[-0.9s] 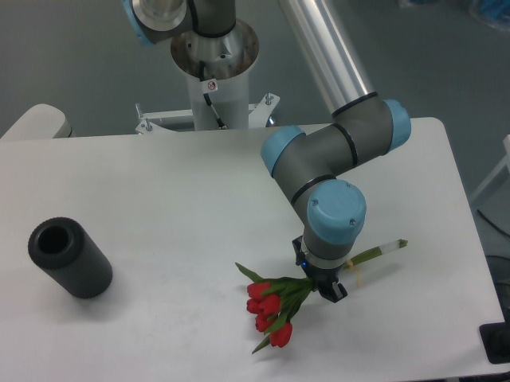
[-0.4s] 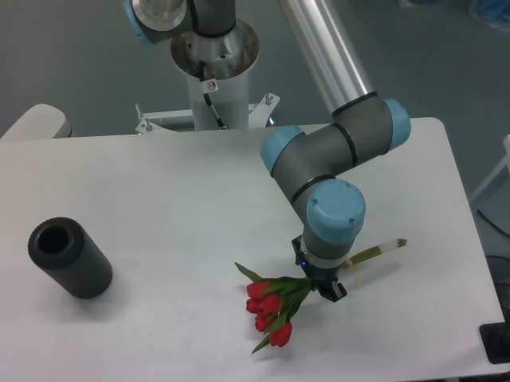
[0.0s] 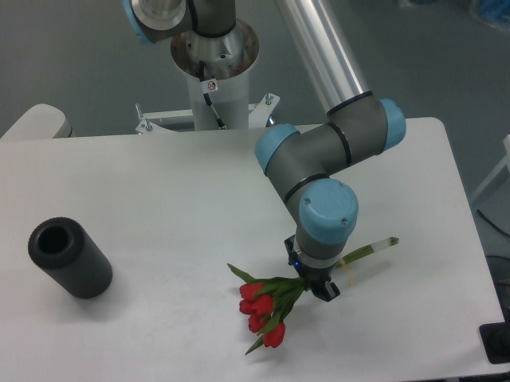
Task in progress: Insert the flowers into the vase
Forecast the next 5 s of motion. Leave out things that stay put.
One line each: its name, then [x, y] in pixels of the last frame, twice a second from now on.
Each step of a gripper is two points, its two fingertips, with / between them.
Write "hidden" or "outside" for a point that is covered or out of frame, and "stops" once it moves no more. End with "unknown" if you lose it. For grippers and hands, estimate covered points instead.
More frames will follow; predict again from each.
bouquet of red tulips: [293, 292] [256, 298] [202, 298] [116, 299] [44, 285] [17, 234] [9, 216] [8, 211] [9, 214] [14, 220] [21, 230]
gripper: [306, 282]/[306, 282] [273, 288]/[273, 288] [218, 287]/[218, 287] [142, 286]/[142, 286] [75, 274]/[75, 274] [26, 242]/[26, 242] outside outside outside [6, 233]/[3, 217] [17, 244]/[13, 226]

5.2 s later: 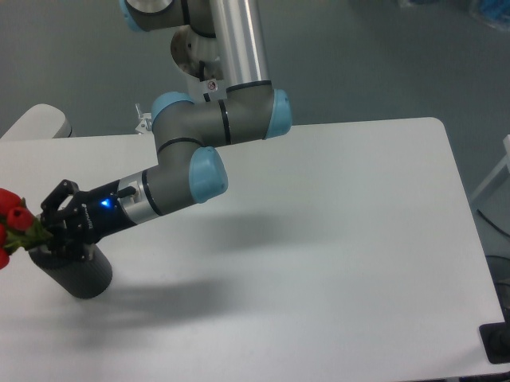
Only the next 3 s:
gripper: [29, 251]/[25, 232] [59, 265]/[45, 216] [81, 267]/[63, 217] [141, 278]/[116, 232] [221, 295]/[188, 255] [286, 304]/[249, 271] [318, 296]/[284, 265]

